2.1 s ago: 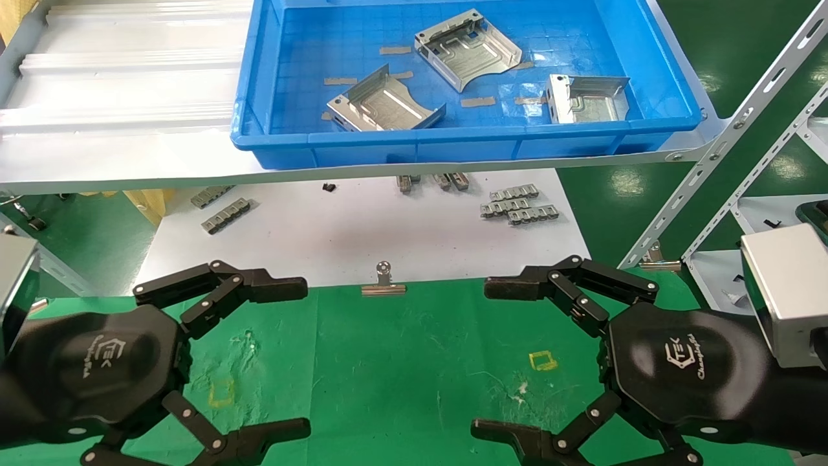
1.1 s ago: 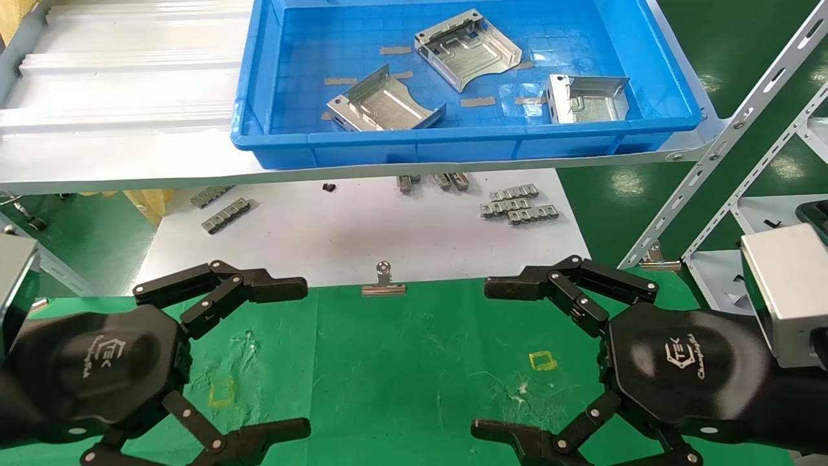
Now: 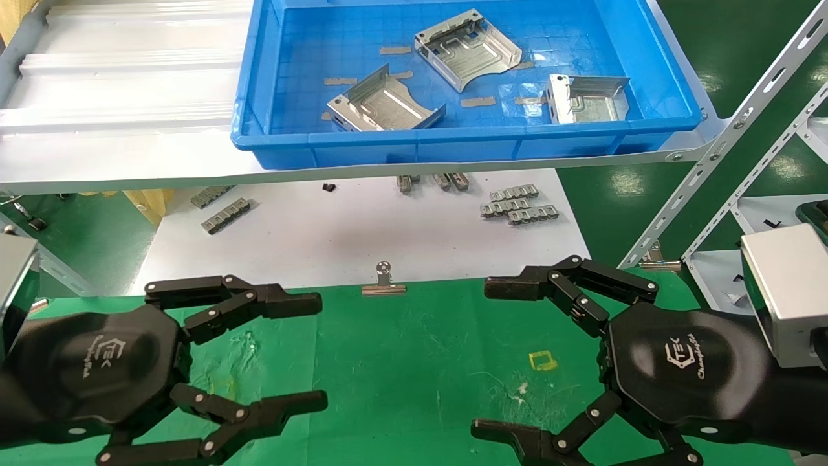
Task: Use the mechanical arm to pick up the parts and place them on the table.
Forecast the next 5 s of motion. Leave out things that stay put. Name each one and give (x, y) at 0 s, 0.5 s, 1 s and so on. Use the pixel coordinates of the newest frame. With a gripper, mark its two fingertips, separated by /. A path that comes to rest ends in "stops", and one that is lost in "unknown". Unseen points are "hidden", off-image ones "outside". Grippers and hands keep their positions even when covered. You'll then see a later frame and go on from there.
silver sheet-metal bracket: (468, 49) (468, 49) (468, 49) (468, 49) (468, 49) (468, 49) (464, 48) hidden hidden (472, 218) (549, 336)
robot's left gripper: (286, 409)/(288, 323) (297, 382)/(297, 343) (299, 366)/(299, 357) (299, 365)/(299, 359) (299, 367)/(299, 357) (297, 383)/(297, 342) (285, 411)/(287, 321) (276, 425)/(279, 313) stops
robot's right gripper: (476, 445)/(482, 327) (459, 346)/(475, 248) (418, 99)/(455, 51) (408, 74)/(449, 37) (406, 74)/(445, 51) (414, 70)/(438, 58) (419, 69)/(426, 65) (415, 18)/(417, 16) (393, 55)/(394, 52) (464, 273)/(464, 269) (551, 392)/(550, 389)

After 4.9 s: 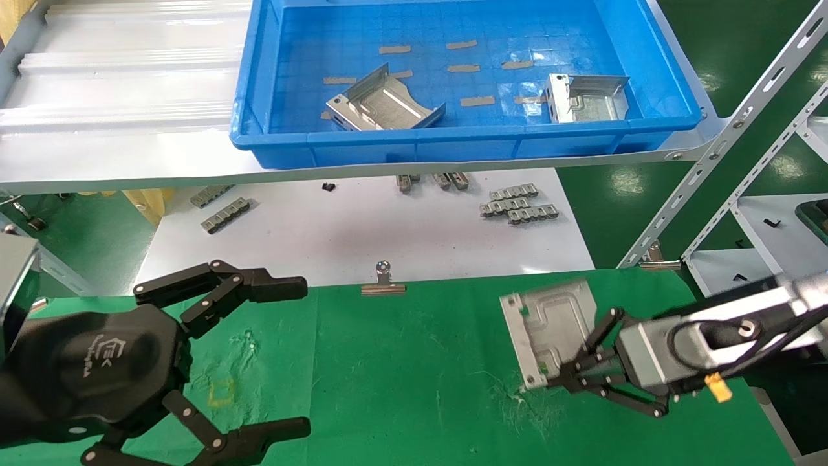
silver sheet-metal bracket: (551, 334) (541, 344) (540, 346) (544, 356) stops
robot's right gripper: (542, 377)/(541, 374) (550, 404)/(549, 401) (539, 399)/(538, 396) (546, 411)/(545, 408) (549, 401)/(544, 388) (529, 355)/(524, 314) (521, 350)/(519, 290) (501, 364)/(501, 295) (473, 376)/(477, 301) (464, 390)/(471, 305) (470, 421)/(477, 316)

